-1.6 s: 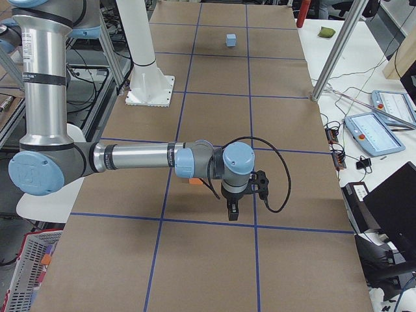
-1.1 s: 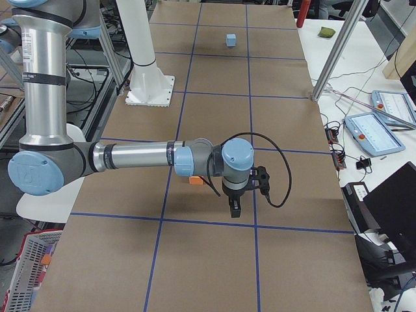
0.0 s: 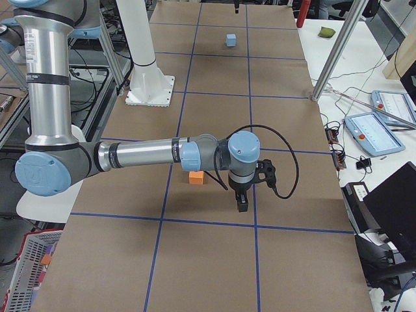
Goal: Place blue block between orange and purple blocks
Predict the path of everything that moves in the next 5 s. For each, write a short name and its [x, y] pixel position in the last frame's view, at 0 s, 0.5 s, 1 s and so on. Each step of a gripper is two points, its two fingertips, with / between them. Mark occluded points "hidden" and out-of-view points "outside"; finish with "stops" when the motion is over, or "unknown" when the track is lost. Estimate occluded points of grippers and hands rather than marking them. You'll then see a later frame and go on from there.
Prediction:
light blue block: [231, 40] [231, 40] [231, 39] [232, 37] [234, 35] [234, 50] [235, 72] [235, 85] [233, 89] [232, 93] [232, 93]
robot's left gripper: [236, 10]/[236, 15] [233, 28]/[235, 35] [231, 36]/[232, 43] [228, 40]/[229, 45] [228, 35]/[229, 39] [232, 43]/[233, 48] [234, 70]/[233, 75] [232, 88]/[232, 93] [231, 89]/[231, 95] [236, 76]/[237, 85] [250, 47]/[250, 55]
robot's right gripper: [237, 185]/[241, 208] [237, 185]/[241, 207] [238, 184]/[242, 207] [238, 183]/[243, 205] [234, 182]/[238, 204] [235, 179]/[239, 202] [244, 166]/[246, 188] [258, 124]/[259, 144] [261, 84]/[261, 103] [253, 60]/[252, 76] [238, 54]/[236, 67]

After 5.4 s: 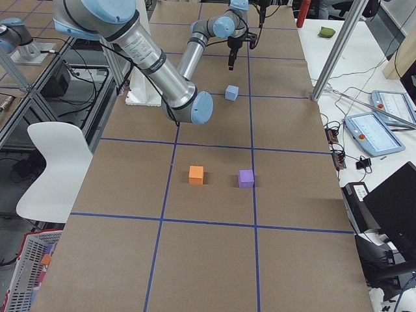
light blue block: [232, 93] [232, 93] [232, 93] [232, 93] [232, 93] [235, 87] [238, 92] [237, 118] [233, 139] [230, 159] [227, 174]
robot's left gripper: [260, 23]/[259, 31] [261, 11]/[259, 18] [260, 11]/[258, 18] [259, 12]/[257, 19] [259, 12]/[257, 19] [259, 11]/[257, 19] [260, 8]/[256, 15] outside/[252, 6] stops
robot's right gripper: [234, 60]/[231, 70] [233, 73]/[230, 83] [233, 81]/[229, 90] [232, 87]/[229, 96] [231, 90]/[229, 97] [235, 81]/[233, 87] [235, 89]/[236, 96] [233, 115]/[235, 123] [228, 145]/[230, 154] [226, 164]/[228, 173] [224, 171]/[226, 180]

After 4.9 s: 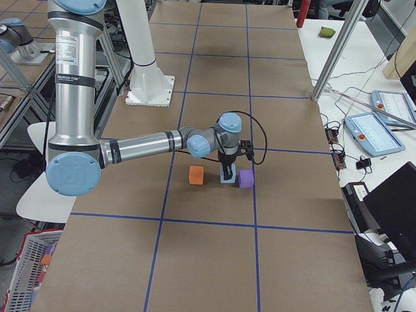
robot's left gripper: outside/[251, 5] outside/[251, 5] outside/[251, 5] outside/[251, 5] outside/[251, 5] outside/[251, 1] outside outside outside stops
robot's right gripper: [224, 170]/[226, 179] [221, 171]/[223, 181] [219, 171]/[221, 181] [218, 169]/[221, 180] [222, 160]/[226, 175] [235, 162]/[240, 180] [233, 177]/[240, 199] [225, 192]/[231, 215] [224, 194]/[228, 218] [224, 195]/[227, 219] [219, 202]/[222, 226]

